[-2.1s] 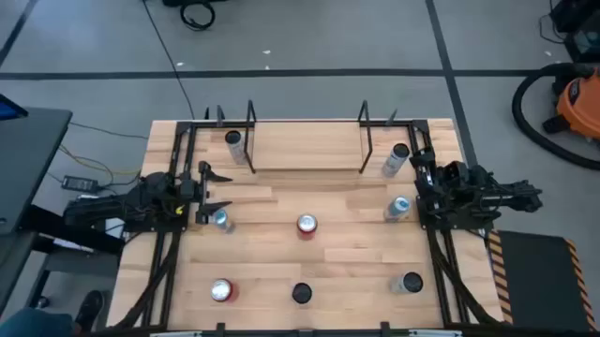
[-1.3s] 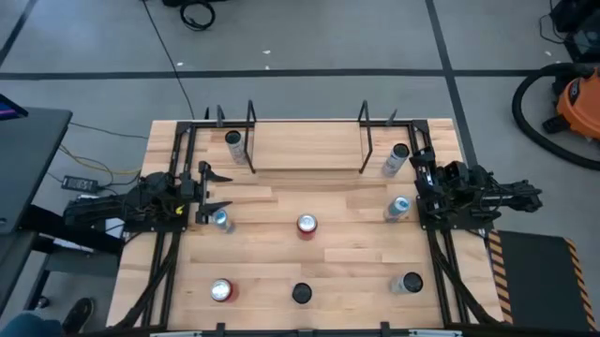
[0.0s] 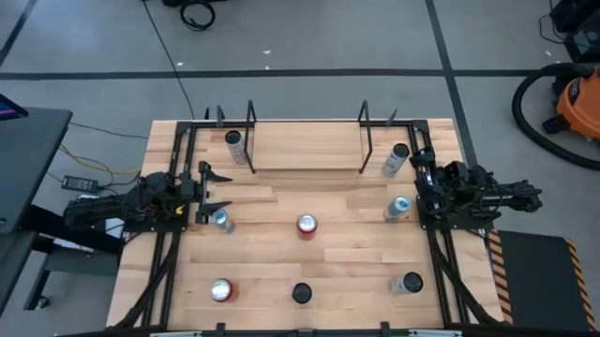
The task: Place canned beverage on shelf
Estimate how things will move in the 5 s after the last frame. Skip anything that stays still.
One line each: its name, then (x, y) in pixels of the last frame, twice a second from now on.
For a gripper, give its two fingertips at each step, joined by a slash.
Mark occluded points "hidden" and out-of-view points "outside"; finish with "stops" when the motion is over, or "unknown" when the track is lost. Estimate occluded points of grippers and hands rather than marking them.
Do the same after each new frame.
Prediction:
robot's left gripper: (233, 181)/(233, 202) (233, 181)/(233, 202) (233, 181)/(233, 202) (233, 181)/(233, 202) (233, 181)/(233, 202) (233, 181)/(233, 202) (233, 181)/(233, 202) (233, 181)/(233, 202) (233, 180)/(233, 202) (233, 180)/(233, 202) (223, 164)/(225, 185)
robot's right gripper: (414, 179)/(409, 158) (414, 179)/(409, 157) (414, 179)/(409, 158) (415, 177)/(409, 156) (412, 173)/(407, 154) (407, 167)/(404, 148) (411, 146)/(419, 134) (409, 149)/(421, 139) (393, 155)/(406, 145) stops

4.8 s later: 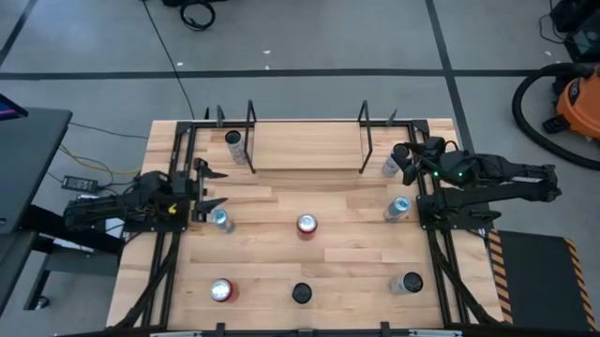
silver can with black top: (396, 160) (396, 160) (396, 160) (396, 160) hidden hidden (387, 118) (373, 91) (358, 104) (349, 115) (349, 120)
robot's left gripper: (228, 176)/(228, 198) (220, 157)/(224, 177) (226, 160)/(230, 179) stops
robot's right gripper: (391, 155)/(403, 144) (396, 151)/(411, 144) (393, 153)/(410, 147) (392, 155)/(409, 149) (392, 156)/(406, 151) (389, 149)/(402, 143) (399, 107)/(414, 100) (374, 92)/(387, 82) (353, 105)/(363, 93) (349, 118)/(356, 107) (348, 120)/(356, 108)

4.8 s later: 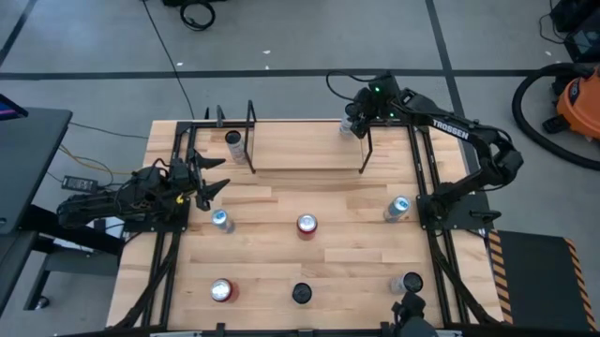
robot's left gripper: (227, 160)/(231, 180) (227, 160)/(231, 180) (227, 160)/(231, 180) (227, 160)/(231, 180) (227, 160)/(231, 180) (227, 160)/(231, 180) (225, 158)/(228, 177) (223, 156)/(225, 175) (223, 155)/(226, 174) (217, 145)/(224, 162) (217, 131)/(229, 148)
robot's right gripper: (348, 119)/(356, 108) (348, 120)/(356, 108) (347, 120)/(356, 107) (347, 120)/(356, 106) (345, 118)/(355, 103) (350, 108)/(361, 92) (348, 111)/(357, 95) stops

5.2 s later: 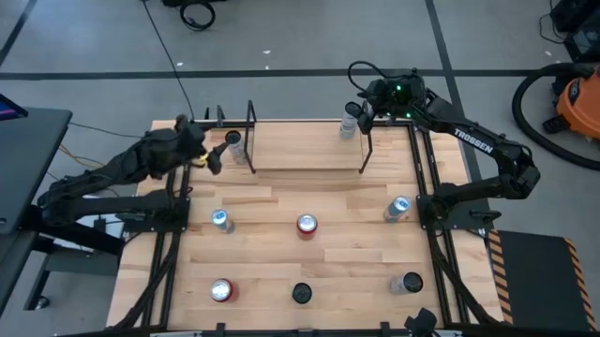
silver can with black top: (236, 147) (236, 147) (236, 147) (236, 147) (236, 147) (236, 147) (236, 147) (236, 147) (234, 140) (232, 126) (241, 108)
robot's left gripper: (220, 122)/(233, 139) (231, 113)/(243, 132) (231, 113)/(243, 131) (226, 109)/(239, 124) (224, 119)/(235, 132) (231, 126)/(241, 139) (231, 132)/(241, 144) (231, 133)/(240, 144) (230, 129)/(238, 140) (222, 107)/(232, 119) (219, 79)/(231, 92)

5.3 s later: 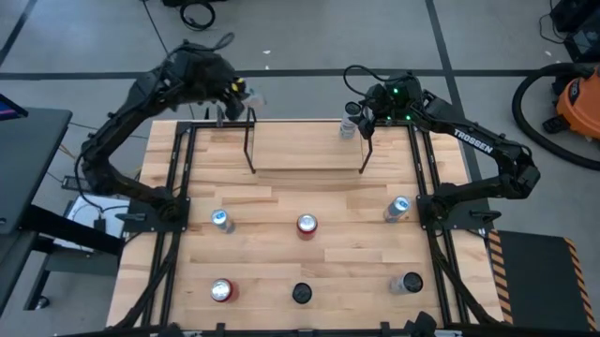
silver can with black top: (247, 96) (271, 112) (286, 127) stops
robot's left gripper: (239, 80)/(249, 94) (273, 100)/(281, 114) (282, 113)/(288, 126) (285, 113)/(290, 126) (285, 113)/(290, 128) (284, 113)/(290, 128) (285, 112)/(291, 127) (286, 106)/(292, 121) (278, 95)/(285, 112) (264, 91)/(272, 107) (262, 87)/(270, 103)
robot's right gripper: (349, 119)/(359, 104) (348, 119)/(358, 105) (339, 123)/(348, 108) (337, 125)/(346, 109) (337, 125)/(345, 109) (337, 125)/(346, 109) (337, 125)/(346, 109) (337, 123)/(345, 107) (324, 119)/(331, 103) (299, 121)/(305, 103) (288, 129)/(293, 112)

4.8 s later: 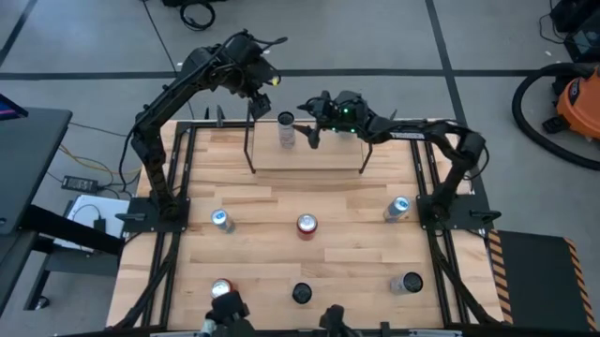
robot's left gripper: (262, 87)/(269, 103) (262, 87)/(270, 103) (262, 87)/(270, 103) (262, 87)/(270, 103) (262, 87)/(270, 103) (262, 86)/(270, 102) (262, 87)/(270, 102) (262, 87)/(270, 102) (260, 94)/(267, 109) (263, 112)/(269, 126) (269, 113)/(275, 128)
robot's right gripper: (292, 126)/(297, 108) (286, 128)/(292, 111) (284, 130)/(291, 113) (285, 127)/(293, 111) (286, 127)/(294, 112) (286, 129)/(293, 114) (286, 128)/(292, 117) (291, 125)/(297, 115) (297, 118)/(303, 107) (308, 108)/(315, 96) (310, 108)/(317, 95)

